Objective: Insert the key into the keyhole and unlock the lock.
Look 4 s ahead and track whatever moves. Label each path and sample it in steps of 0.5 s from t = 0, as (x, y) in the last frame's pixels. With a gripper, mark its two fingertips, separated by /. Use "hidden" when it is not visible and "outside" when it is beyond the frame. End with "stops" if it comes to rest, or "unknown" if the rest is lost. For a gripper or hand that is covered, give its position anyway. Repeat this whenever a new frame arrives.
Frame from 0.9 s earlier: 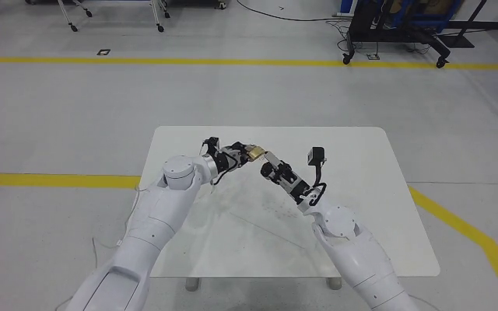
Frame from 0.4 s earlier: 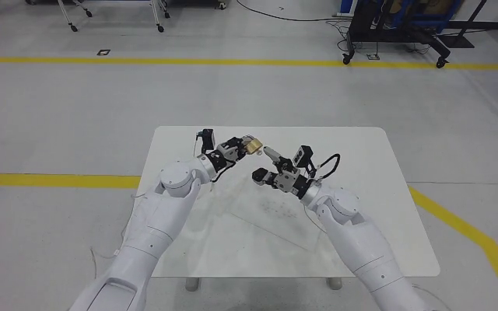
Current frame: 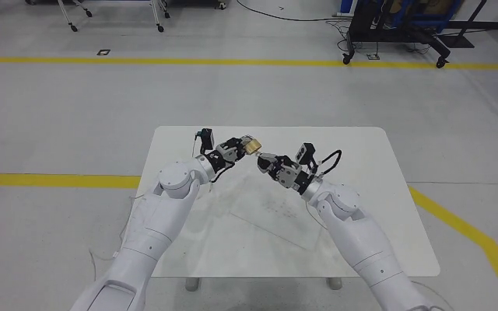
brass padlock: (251, 145) (252, 146) (254, 147) (256, 146) (257, 149) (256, 155) (259, 172) (261, 188) (261, 187)
small metal key: (258, 152) (258, 154) (261, 155) (263, 153) (265, 155) (260, 166) (261, 181) (263, 197) (262, 197)
robot's left gripper: (253, 138)/(253, 137) (254, 139)/(254, 139) (256, 140)/(256, 140) (256, 139)/(256, 139) (256, 139)/(257, 138) (258, 144)/(258, 144) (264, 177)/(264, 177) (254, 188)/(272, 180) (247, 171)/(269, 152)
robot's right gripper: (261, 152)/(259, 157) (260, 151)/(258, 156) (261, 153)/(261, 153) (263, 154)/(263, 154) (266, 155)/(266, 155) (284, 138)/(270, 166) (315, 133)/(293, 162) (315, 133)/(293, 162) (332, 131)/(313, 151)

